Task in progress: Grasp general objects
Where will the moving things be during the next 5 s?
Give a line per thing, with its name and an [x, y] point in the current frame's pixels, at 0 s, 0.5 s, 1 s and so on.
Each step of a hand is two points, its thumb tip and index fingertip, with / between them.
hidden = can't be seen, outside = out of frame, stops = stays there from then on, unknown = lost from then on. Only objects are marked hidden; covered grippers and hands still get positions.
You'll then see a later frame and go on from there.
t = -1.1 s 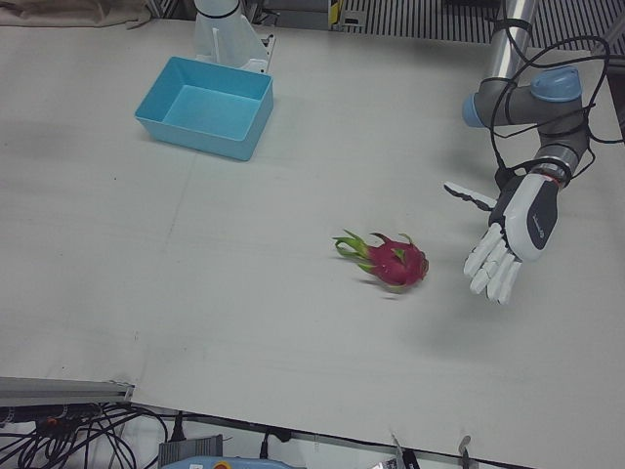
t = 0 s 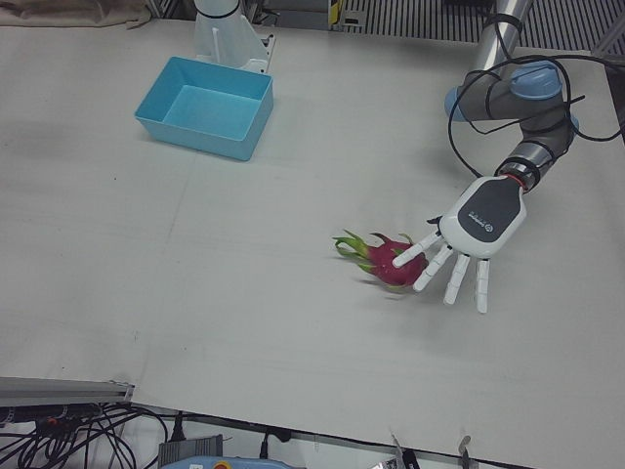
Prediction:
pink dragon fruit: [390, 261] [385, 261] [381, 260] [377, 255] [373, 252] [370, 249] [355, 238] [332, 214] [317, 182] [302, 149] [289, 118]
white five-fingered robot hand: [429, 222]/[394, 265] [413, 236]/[379, 282] [403, 245]/[367, 293] [400, 245]/[362, 290] [397, 243]/[366, 284] [393, 241]/[369, 278] [378, 229]/[357, 266] [357, 203]/[335, 245] [342, 168]/[316, 217] [328, 133]/[298, 189] [315, 105]/[280, 159]

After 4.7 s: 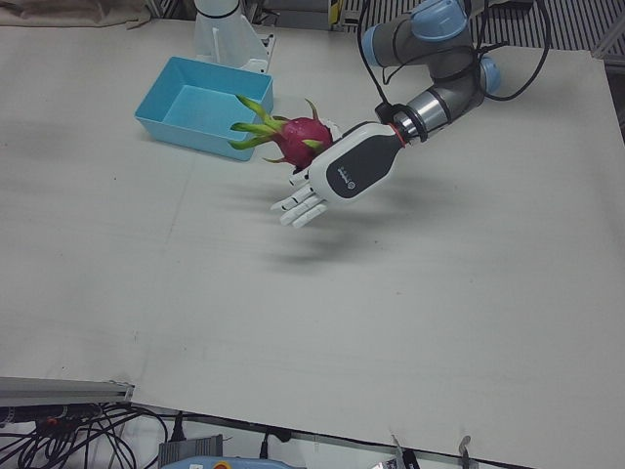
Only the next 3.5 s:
pink dragon fruit: [297, 139] [285, 108] [273, 77] [238, 63] [206, 53] [191, 59] [192, 74] [209, 97]
white five-fingered robot hand: [323, 122]/[292, 180] [311, 97]/[275, 149] [299, 71]/[257, 118] [264, 58]/[223, 104] [231, 48]/[193, 92] [213, 46]/[183, 96] [214, 54]/[178, 113] [230, 68]/[178, 141]

